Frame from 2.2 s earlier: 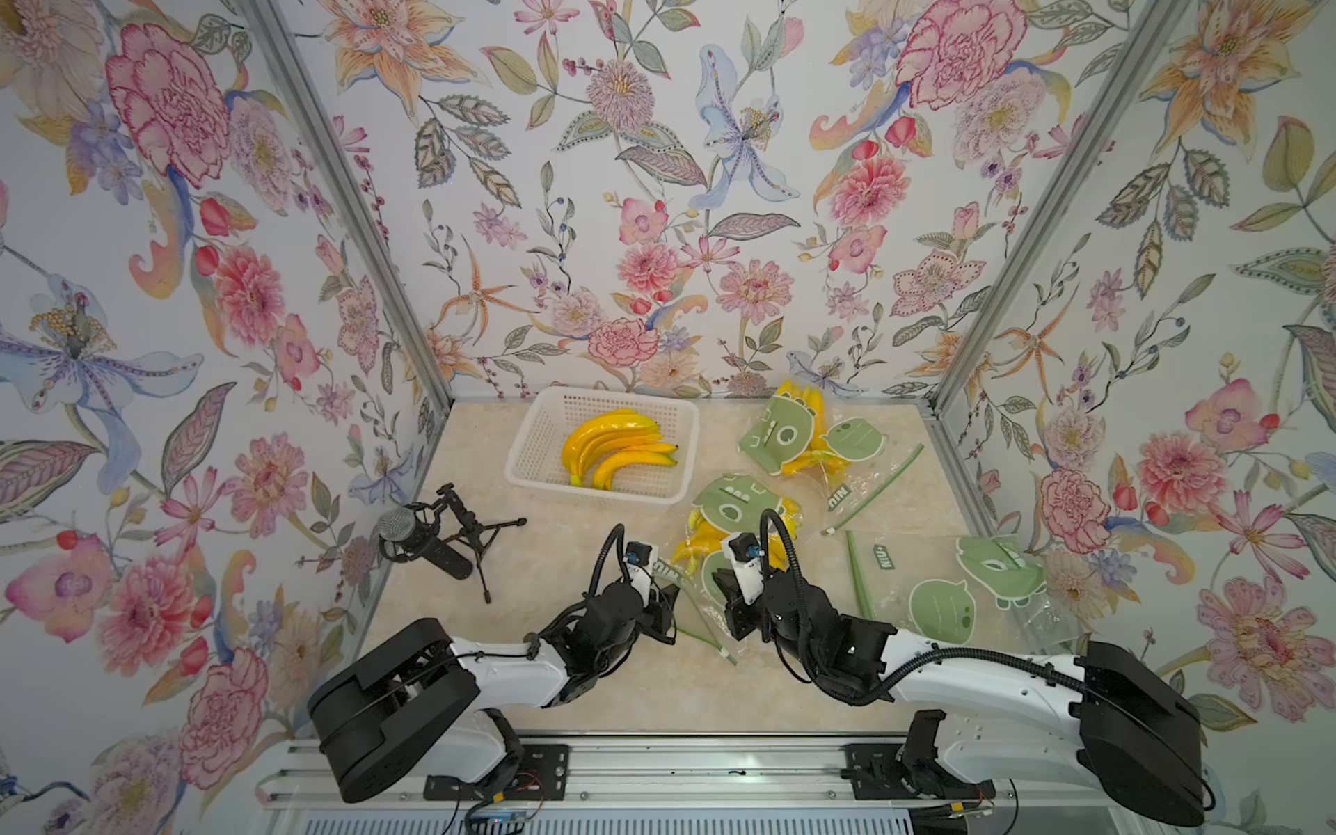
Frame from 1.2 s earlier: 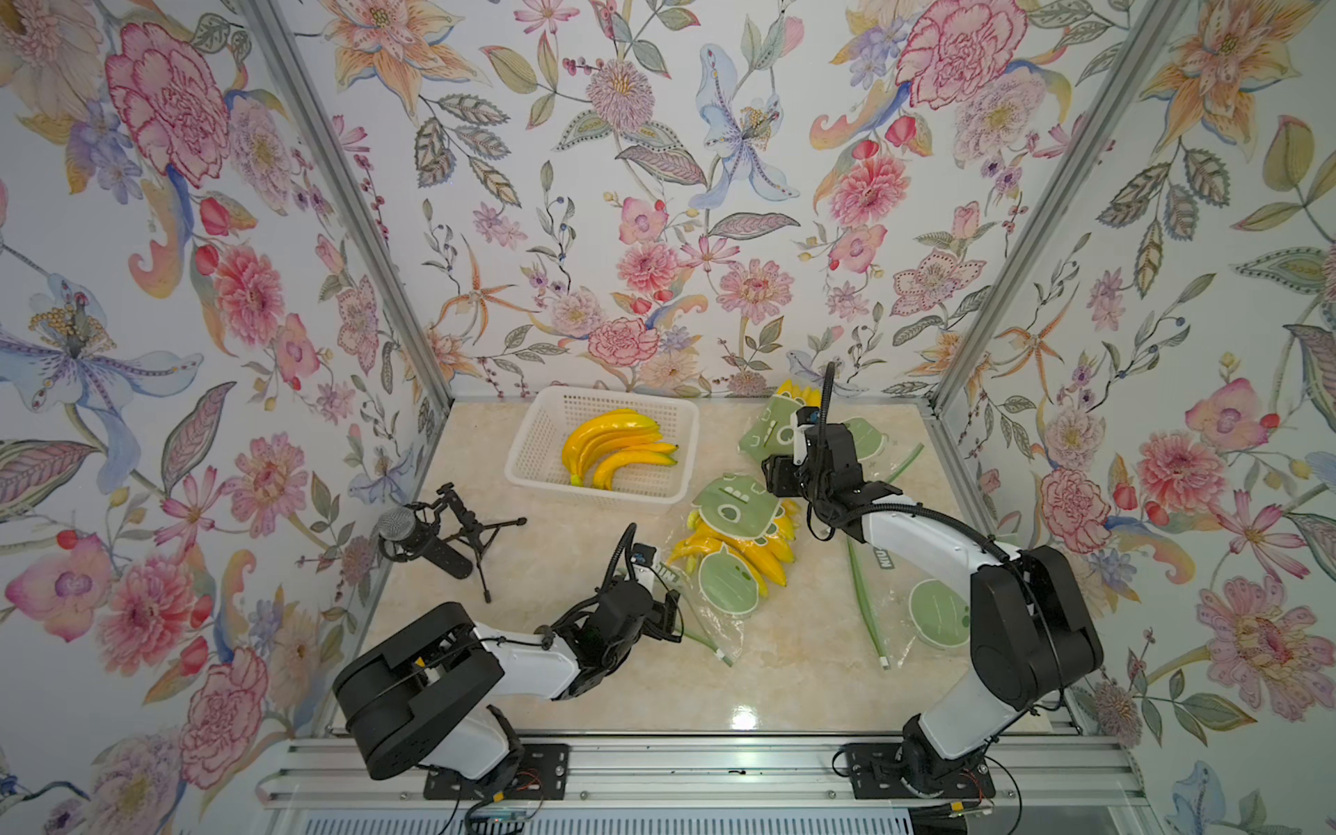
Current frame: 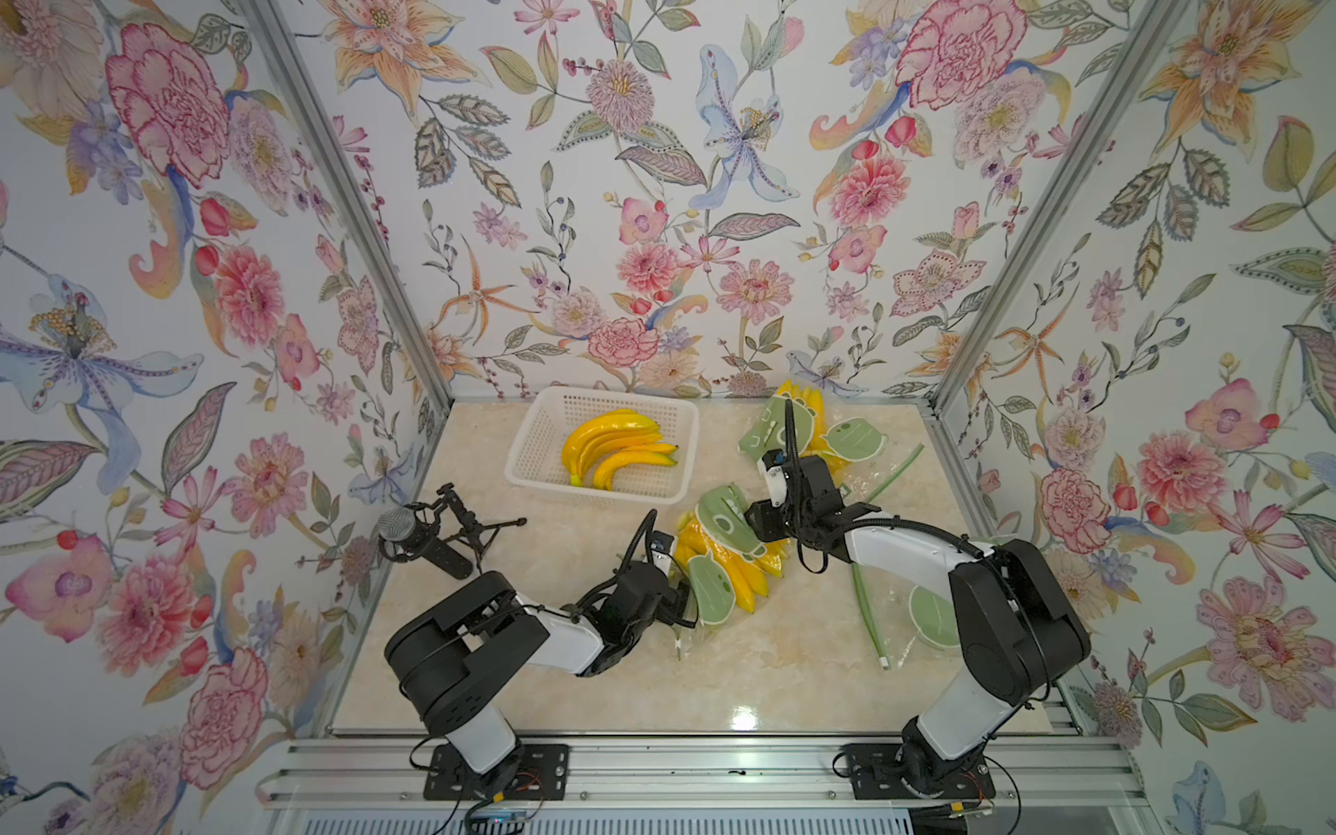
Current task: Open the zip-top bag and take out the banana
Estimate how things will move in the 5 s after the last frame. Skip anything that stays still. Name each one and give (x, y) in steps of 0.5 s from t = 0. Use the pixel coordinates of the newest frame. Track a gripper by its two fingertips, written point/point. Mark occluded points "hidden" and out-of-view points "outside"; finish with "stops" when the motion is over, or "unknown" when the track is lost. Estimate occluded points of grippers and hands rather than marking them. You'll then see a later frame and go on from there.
yellow banana: (701, 559) (697, 559) (697, 562) (699, 564) (699, 565) (698, 569) (693, 574) (679, 572) (663, 557) (653, 528) (646, 492)
yellow banana: (714, 568) (712, 568) (711, 571) (712, 572) (712, 574) (713, 577) (711, 580) (703, 583) (693, 583) stops
yellow banana: (737, 559) (735, 562) (733, 565) (733, 564) (736, 566) (744, 567) (756, 565) (766, 571) stops
yellow banana: (749, 549) (747, 551) (744, 554) (743, 551) (748, 553) (761, 555) (774, 557) (783, 560) stops
yellow banana: (760, 541) (758, 543) (755, 545) (754, 545) (759, 546) (774, 548) (789, 551) (797, 554) stops
left gripper: (697, 578)/(691, 593) (689, 582)/(683, 597) (689, 574)/(688, 592) (695, 562)/(701, 584) (688, 561)/(694, 578) (680, 557)/(687, 568) (669, 552)/(677, 561) (652, 549)/(660, 558) (632, 544)/(641, 552) (613, 525)/(625, 532) (607, 490)/(620, 496)
right gripper: (747, 514)/(754, 507) (749, 520)/(756, 514) (747, 526)/(754, 520) (747, 530)/(754, 524) (756, 523)/(762, 517) (761, 515)/(767, 509) (785, 515)/(792, 509) (796, 520)/(802, 514) (799, 524)/(805, 518) stops

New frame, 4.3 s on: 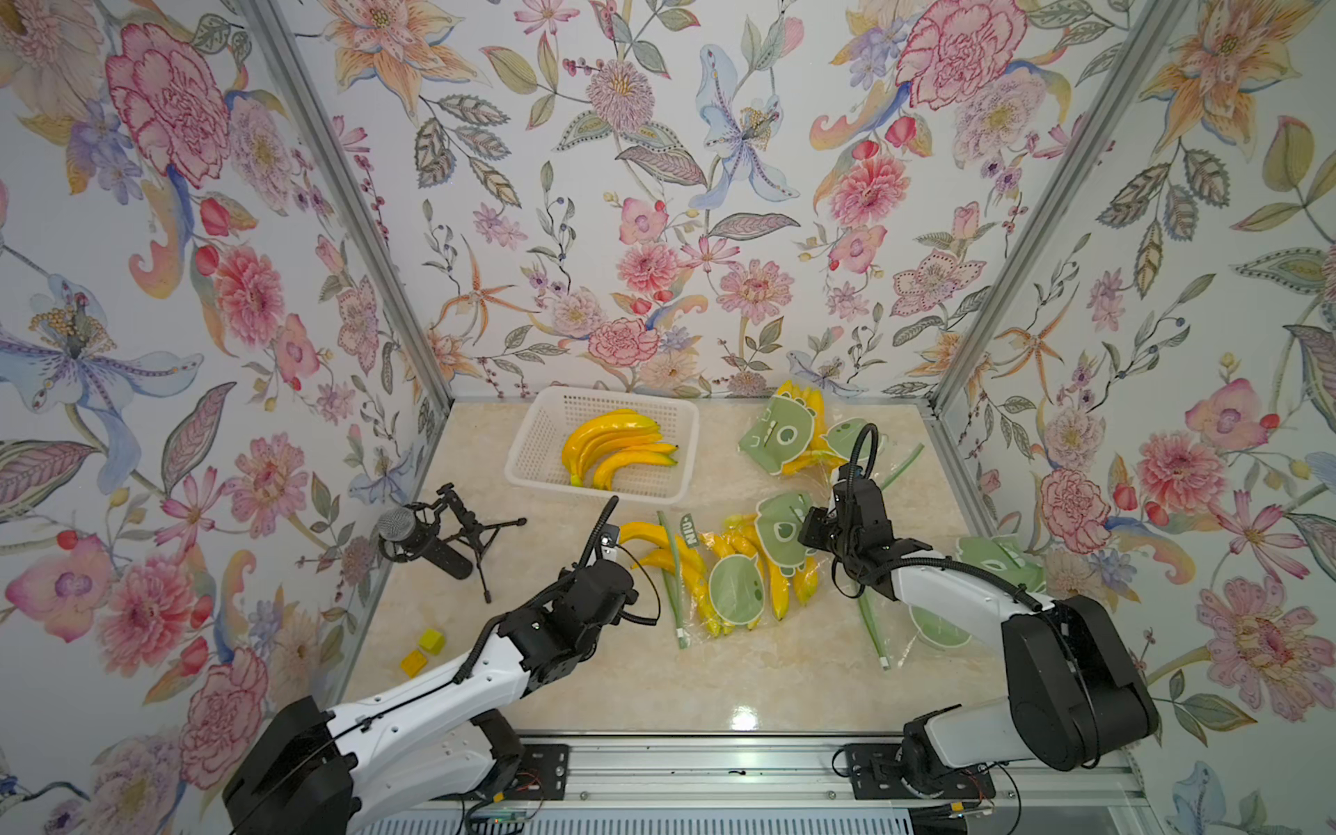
yellow banana: (655, 543) (649, 506) (642, 470) (636, 442) stops
yellow banana: (689, 580) (691, 580) (693, 579) (695, 578) (695, 578) (699, 577) (705, 574) (712, 572) (710, 566) (679, 556) (628, 536)
left gripper: (616, 539)/(626, 547) (610, 504)/(622, 510) (604, 468)/(617, 474) (599, 450)/(615, 454) (598, 497)/(620, 503) (615, 524)/(636, 532) (646, 537)/(659, 549) (676, 551)/(683, 566) (668, 547)/(674, 559) (636, 544)/(645, 554) (587, 532)/(598, 540)

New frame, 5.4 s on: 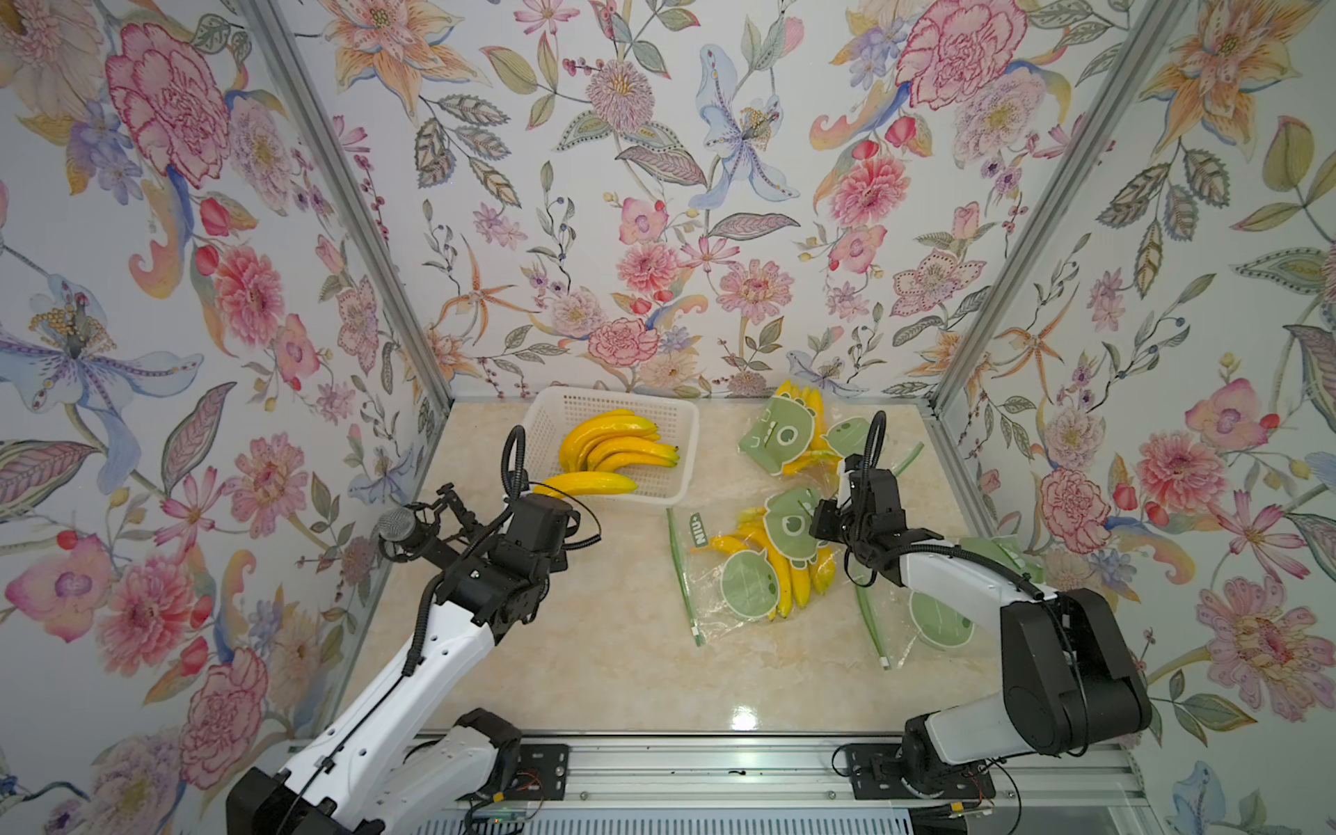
yellow banana: (587, 482) (568, 413) (569, 420) stops
left gripper: (539, 488)/(551, 497) (530, 421)/(543, 428) (542, 431)/(556, 437) (544, 436)/(563, 442) (564, 472)/(590, 477) (607, 539)/(629, 552) (645, 567)/(658, 588) (681, 568)/(689, 591) (698, 558)/(707, 581) (705, 553)/(712, 571) (693, 552)/(699, 566)
right gripper: (812, 516)/(818, 509) (814, 518)/(820, 512) (814, 519)/(820, 513) (814, 520)/(820, 514) (814, 520)/(820, 514) (814, 520)/(820, 514) (808, 516)/(814, 510) (796, 514)/(802, 507) stops

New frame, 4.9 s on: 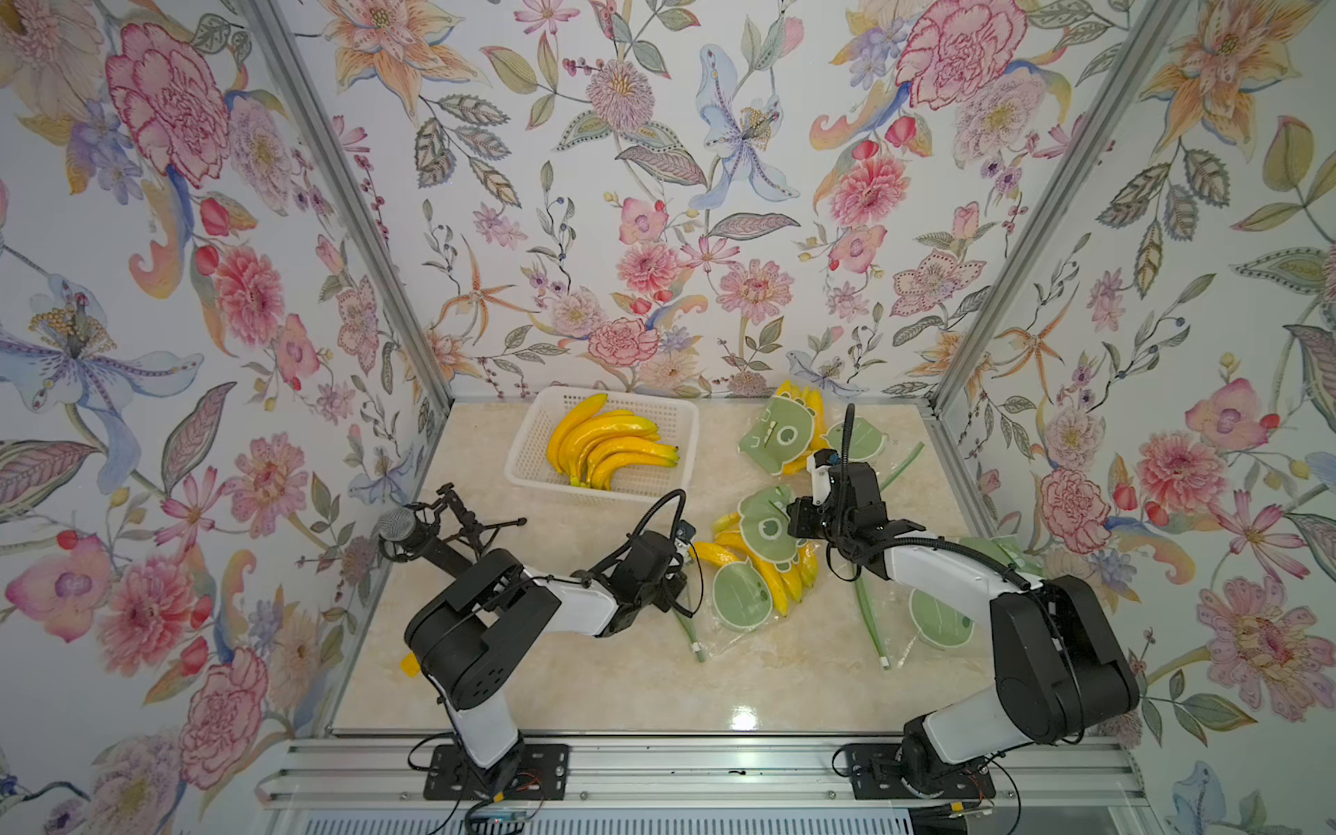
yellow banana: (731, 566) (716, 572) (694, 567) (647, 517) (604, 440) (569, 411) (553, 440) stops
left gripper: (695, 551)/(701, 566) (684, 557)/(691, 569) (663, 554)/(672, 564) (609, 510)/(620, 520) (565, 442)/(577, 451) (541, 417)/(554, 425) (542, 443)/(560, 448) (553, 456)/(580, 462) (623, 532)/(642, 548) (672, 560)/(684, 580) (701, 563)/(710, 584)
right gripper: (787, 514)/(793, 507) (802, 511)/(808, 505) (817, 511)/(823, 505) (826, 518)/(832, 512) (824, 519)/(830, 513) (822, 521)/(828, 514) (820, 522)/(827, 516) (820, 522)/(827, 516) (810, 515)/(817, 509) (805, 514)/(811, 507) (798, 515)/(804, 508)

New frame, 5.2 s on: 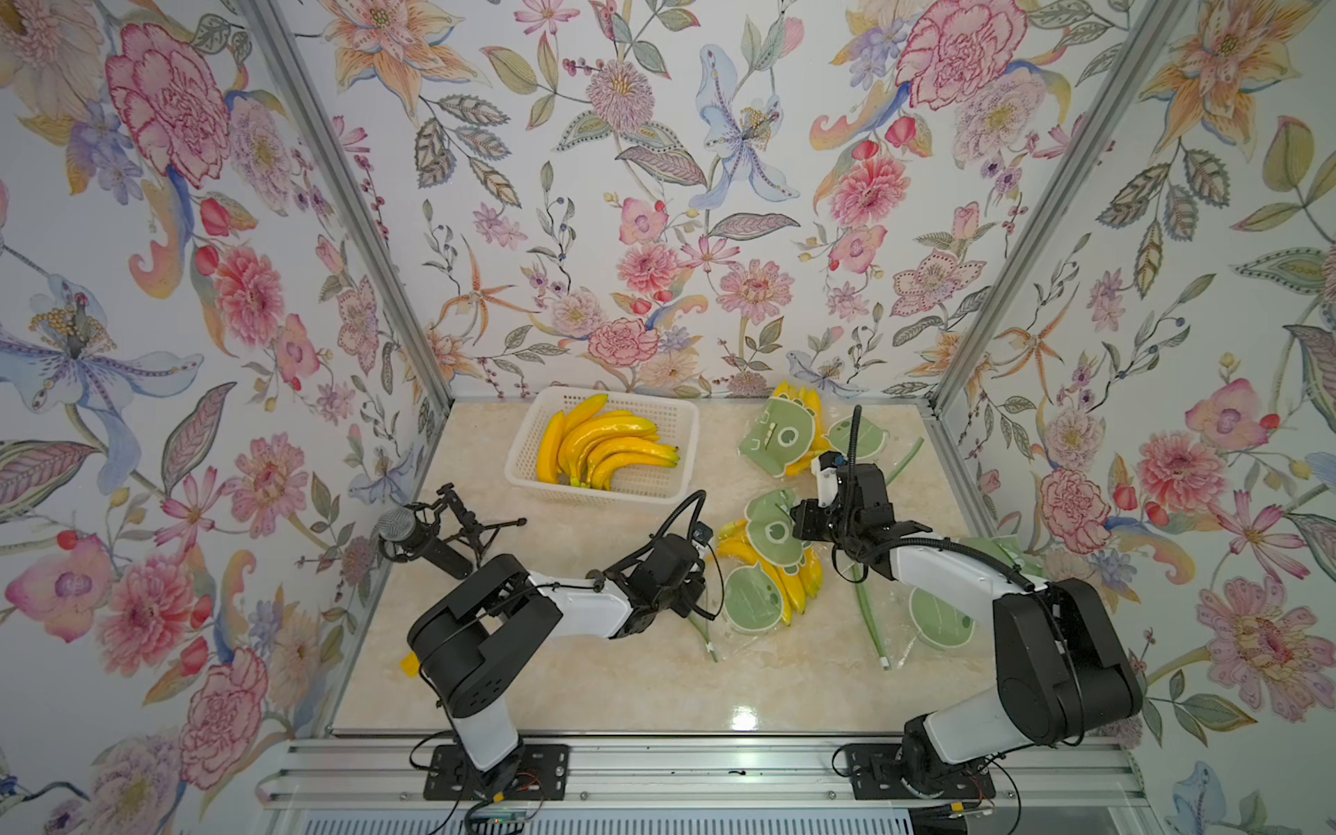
yellow banana: (764, 572) (764, 572) (751, 568) (740, 564) (742, 565) (743, 568) (695, 555) (641, 522) (606, 420) (578, 411) (570, 430)
left gripper: (708, 562)/(716, 582) (701, 572)/(710, 593) (714, 558)/(721, 578) (721, 545)/(727, 565) (714, 545)/(720, 559) (704, 551)/(710, 564) (655, 545)/(664, 555) (593, 522)/(603, 530) (560, 424)/(572, 430) (541, 422)/(553, 428) (547, 443)/(570, 447)
right gripper: (793, 516)/(799, 509) (793, 516)/(799, 509) (779, 517)/(785, 511) (763, 519)/(769, 513) (770, 519)/(777, 513) (791, 518)/(797, 511) (816, 518)/(822, 511) stops

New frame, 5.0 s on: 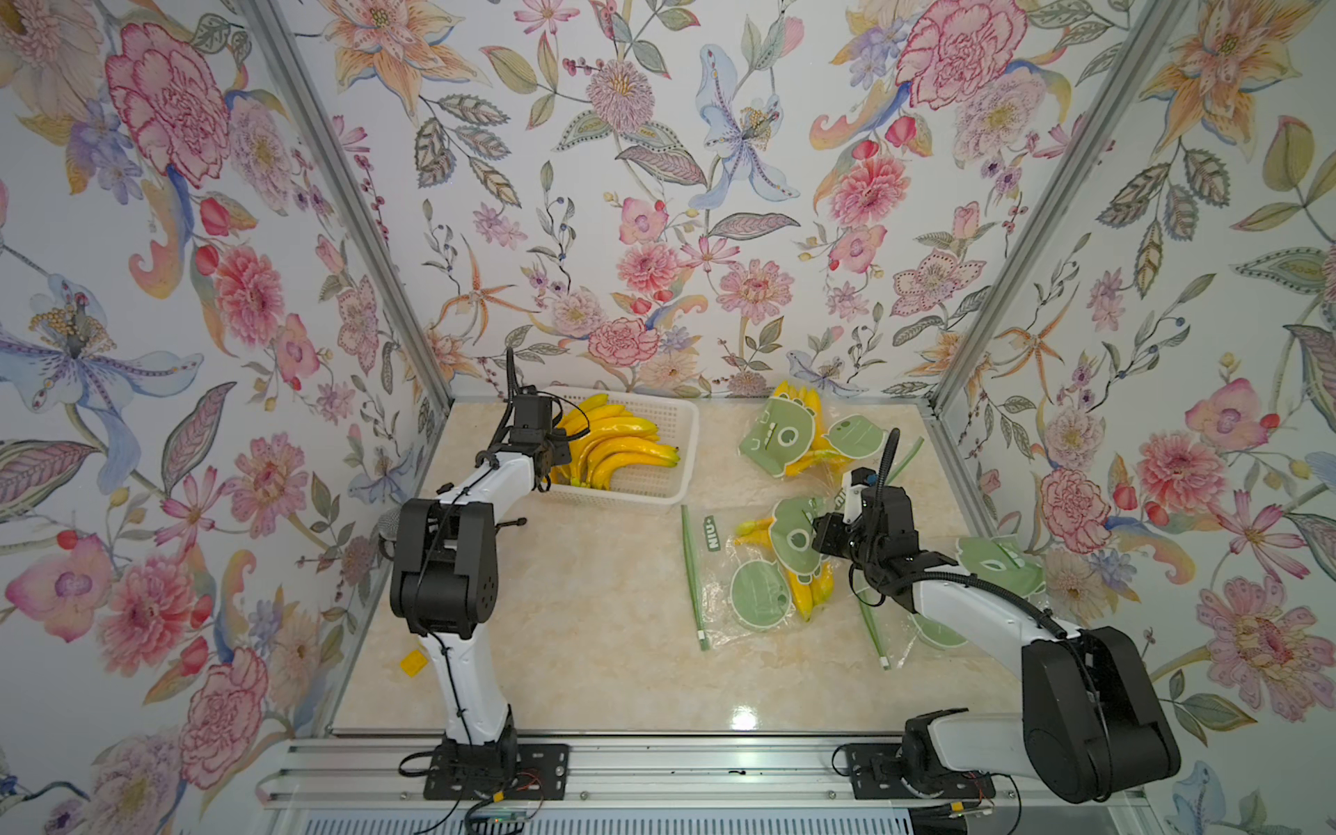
clear zip-top bag with green print: (760, 570) (758, 570) (741, 576) (724, 584) (731, 584) (738, 584) (745, 584) (747, 585) (747, 586) (748, 582) (749, 574)
yellow banana: (789, 568) (787, 568) (770, 570) (735, 580) (722, 582) (727, 582) (731, 581) (735, 580) (740, 580) (727, 584) (704, 591)
yellow banana: (804, 559) (802, 559) (787, 564) (754, 570) (754, 572) (757, 572) (761, 572) (765, 573) (771, 574) (767, 566) (766, 557)
left gripper: (547, 443)/(570, 447) (549, 449)/(576, 455) (557, 543)/(584, 549) (572, 589)/(597, 597) (639, 607)/(651, 626) (658, 605)/(669, 624) (677, 602)/(686, 621) (694, 596)/(702, 613) (709, 588)/(717, 601) (694, 587)/(703, 598) (668, 591)/(676, 601)
right gripper: (814, 528)/(820, 522) (810, 528)/(816, 522) (783, 524)/(789, 518) (766, 522)/(772, 516) (781, 522)/(787, 516) (786, 524)/(792, 518) (791, 527)/(797, 521) (794, 528)/(800, 522) (795, 528)/(801, 522) (800, 527)/(806, 520) (810, 524)/(816, 518)

